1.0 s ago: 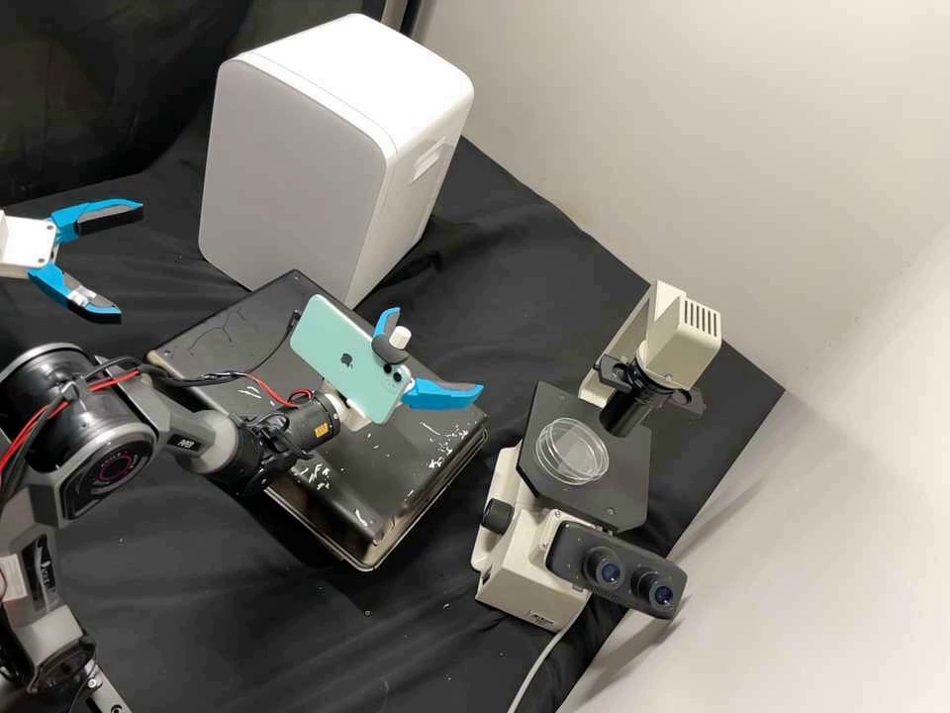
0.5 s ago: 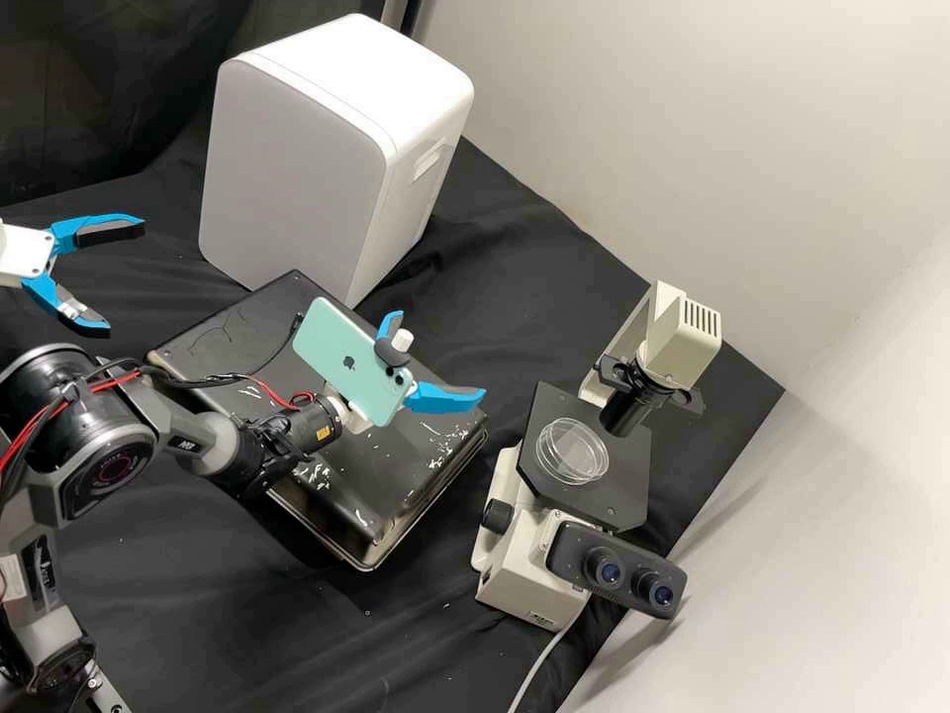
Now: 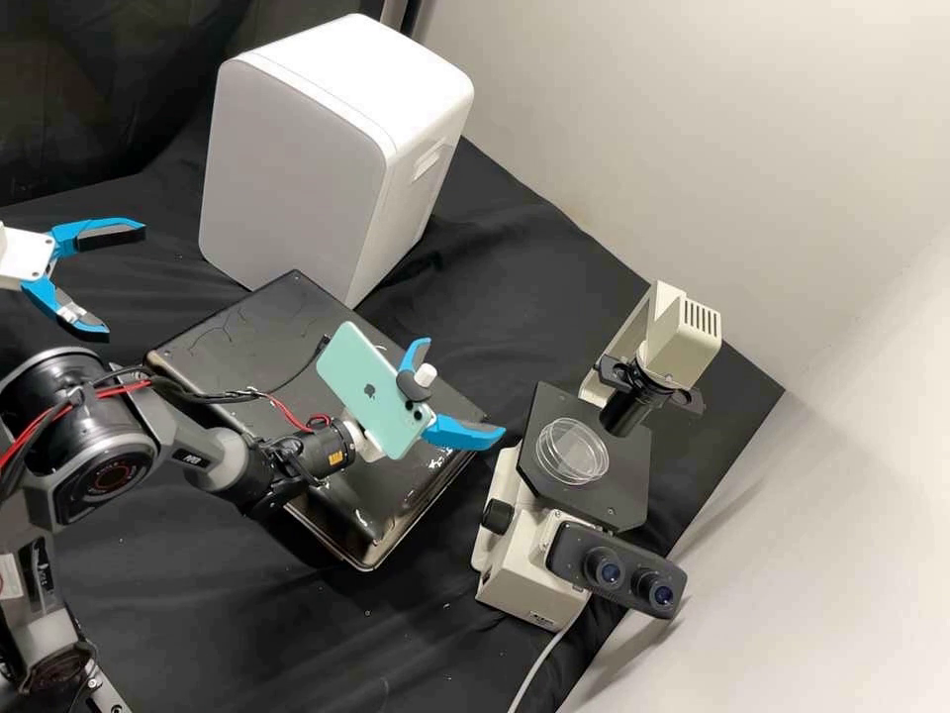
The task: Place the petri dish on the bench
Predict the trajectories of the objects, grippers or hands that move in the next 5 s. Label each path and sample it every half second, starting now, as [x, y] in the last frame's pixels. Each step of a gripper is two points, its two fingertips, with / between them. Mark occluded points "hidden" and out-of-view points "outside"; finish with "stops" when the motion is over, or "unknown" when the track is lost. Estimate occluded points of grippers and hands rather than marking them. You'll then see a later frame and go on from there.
left gripper: [145, 226]/[108, 333] [148, 236]/[110, 340] [150, 238]/[116, 341] [153, 248]/[117, 352] [156, 253]/[119, 357] [158, 254]/[123, 358] [159, 253]/[126, 357] [160, 252]/[128, 356] [160, 251]/[129, 355] stops
right gripper: [429, 340]/[506, 429] [459, 364]/[529, 460] [481, 374]/[548, 472] [489, 378]/[558, 472] [499, 386]/[568, 480] [510, 396]/[578, 494] [520, 402]/[586, 504] [530, 402]/[594, 507] [536, 398]/[598, 506] [539, 397]/[601, 499] [547, 400]/[608, 500]

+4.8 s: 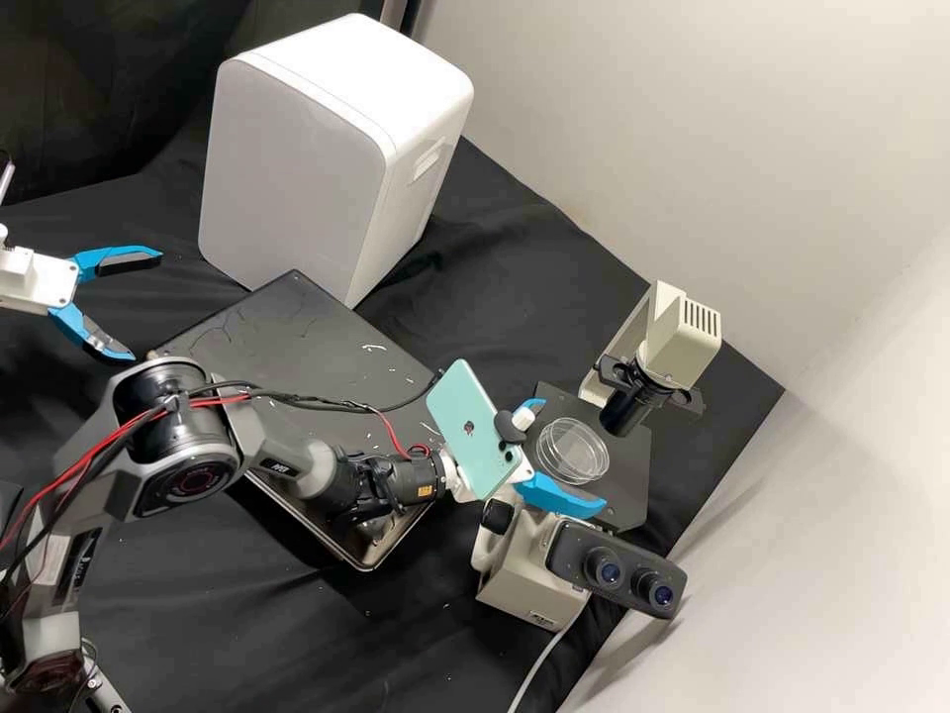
clear petri dish: [573, 450] [573, 450] [573, 450] [573, 450] [572, 450] [570, 450] [562, 449] [549, 447] [509, 426] [461, 391] [406, 368]
right gripper: [546, 401]/[607, 502] [549, 398]/[610, 496] [552, 397]/[612, 492] [557, 401]/[610, 486] [563, 406]/[607, 480] [564, 410]/[604, 477] [554, 410]/[596, 476] [541, 408]/[584, 474] [502, 385]/[544, 454] [451, 350]/[498, 416] [392, 328]/[446, 386]

